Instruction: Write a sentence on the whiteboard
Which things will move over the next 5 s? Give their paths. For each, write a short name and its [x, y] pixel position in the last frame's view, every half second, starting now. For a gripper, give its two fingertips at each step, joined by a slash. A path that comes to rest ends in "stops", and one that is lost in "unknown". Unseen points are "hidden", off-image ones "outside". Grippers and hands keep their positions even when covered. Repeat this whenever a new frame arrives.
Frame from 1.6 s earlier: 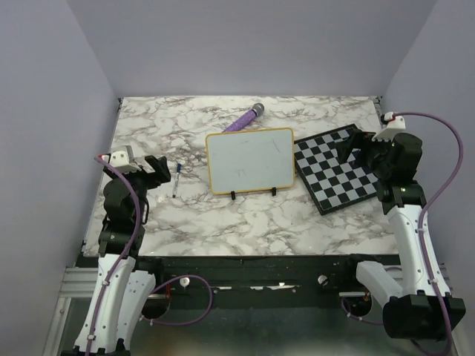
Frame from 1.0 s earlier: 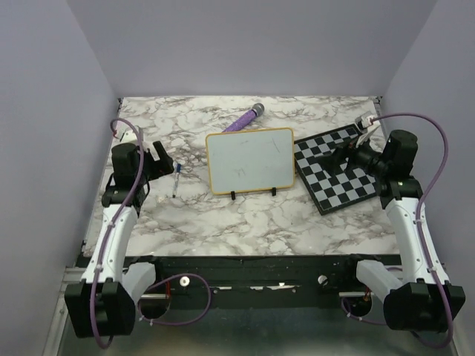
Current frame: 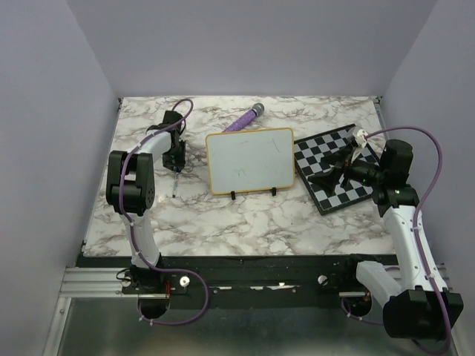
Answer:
white marker pen: [176, 182] [178, 181] [179, 180] [217, 173] [263, 163] [265, 162] [269, 184] [272, 190] [274, 193] [275, 194] [277, 195]
blue marker cap: [179, 168] hidden hidden hidden [255, 150] [255, 152] [258, 178] [261, 185] [263, 188] hidden hidden
robot's left gripper: [174, 169]/[180, 169] [177, 168]/[177, 168] [171, 162]/[171, 162] [240, 162]/[240, 162] [258, 150]/[258, 150] [241, 155]/[252, 154] [237, 169]/[245, 179] [261, 186]/[264, 192] [263, 185]/[266, 190] [264, 188]/[264, 188] [267, 189]/[267, 189]
robot's right gripper: [309, 177]/[321, 159] [309, 177]/[321, 159] [302, 189]/[307, 168] [270, 191]/[271, 174] [266, 184]/[268, 174] [269, 179]/[269, 179] [279, 198]/[279, 197] [281, 203]/[281, 203] [281, 204]/[281, 203] [281, 209]/[280, 199] [277, 210]/[274, 197]

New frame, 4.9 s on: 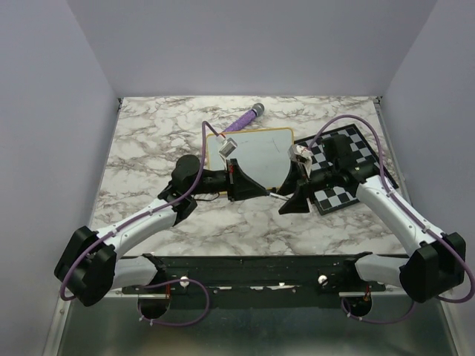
white marker pen: [277, 196] [276, 194] [276, 192] [275, 190] [272, 190] [277, 192] [280, 183] [281, 180] [283, 179] [287, 181] [293, 179]
robot's left gripper: [266, 191]/[266, 191] [268, 184]/[268, 184] [268, 188]/[268, 188] [268, 187]/[268, 187] [268, 186]/[268, 186] [221, 163]/[221, 163] [176, 181]/[176, 181] [167, 184]/[170, 182] [159, 184]/[169, 174] [169, 163]/[185, 154] [179, 160]/[194, 157]
robot's right gripper: [279, 211]/[275, 196] [275, 206]/[273, 197] [275, 203]/[273, 195] [275, 203]/[273, 195] [274, 199]/[274, 198] [276, 200]/[276, 199] [280, 189]/[281, 188] [281, 188]/[281, 186] [282, 187]/[283, 185] [286, 190]/[286, 188] [292, 186]/[292, 185]

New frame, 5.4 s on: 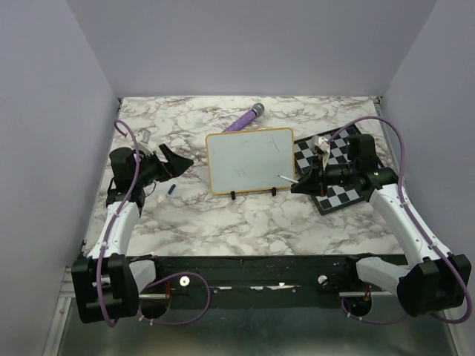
robot's left gripper: [178, 164]/[192, 160] [174, 167]/[189, 163] [175, 166]/[189, 162] [176, 165]/[190, 161] [176, 165]/[190, 161] [178, 166]/[192, 162] [178, 165]/[192, 163] [180, 166]/[194, 165] [184, 166]/[198, 166] [188, 169]/[201, 170] [190, 169]/[203, 171]

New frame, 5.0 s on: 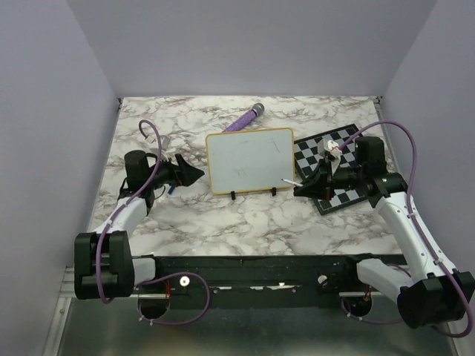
yellow-framed whiteboard: [251, 161] [251, 161] [251, 161] [251, 161] [251, 161] [251, 161] [251, 161] [251, 161] [251, 161] [252, 160] [248, 146]
robot's left gripper: [190, 169]/[203, 171] [193, 170]/[206, 173] [194, 169]/[207, 173] [195, 165]/[207, 170] [192, 155]/[205, 158] [189, 152]/[203, 153] [191, 152]/[204, 154] [195, 154]/[207, 156] [205, 144]/[212, 145] [223, 139]/[223, 139] [215, 129]/[215, 129]

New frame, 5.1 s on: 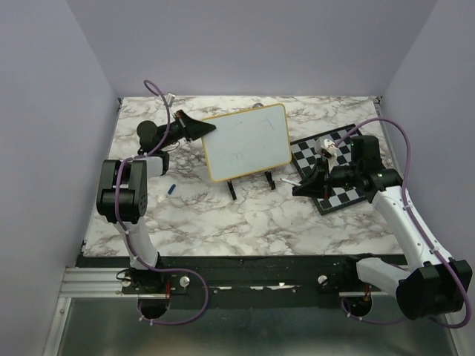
white marker pen: [295, 183] [297, 185] [294, 193] [285, 197] [273, 197] [261, 198] [254, 204] [250, 208] [249, 205] stops
yellow-framed whiteboard: [246, 142] [246, 131] [249, 157] [251, 175] [252, 184] [253, 189] stops
wire easel stand with black feet: [249, 178] [249, 176] hidden hidden hidden [244, 159] stops
robot's left gripper: [214, 125]/[214, 125] [208, 116]/[208, 116] [216, 150]/[216, 150] [225, 176]/[225, 176] [227, 183]/[227, 183] stops
robot's right gripper: [293, 191]/[293, 189] [294, 192]/[294, 191] [301, 192]/[301, 191] [289, 205]/[288, 203] [276, 207]/[276, 205] [262, 204]/[262, 202] [256, 213]/[257, 212] [251, 215]/[251, 213] [251, 213]/[251, 212] [251, 209]/[251, 207] [251, 209]/[251, 208]

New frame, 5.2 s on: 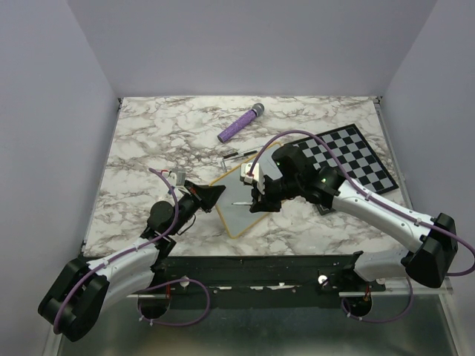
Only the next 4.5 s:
white marker pen: [248, 204] [247, 205] [247, 205] [246, 204] [243, 204] [239, 202] [237, 200] [237, 200] [238, 202] [241, 206]
robot's right gripper: [251, 209]/[251, 207] [251, 210]/[251, 208] [251, 210]/[251, 208] [250, 209]/[250, 207] [248, 208]/[248, 206] [241, 210]/[242, 208] [239, 205]/[240, 204] [239, 206]/[239, 204] [239, 207]/[239, 205] [243, 212]/[243, 210]

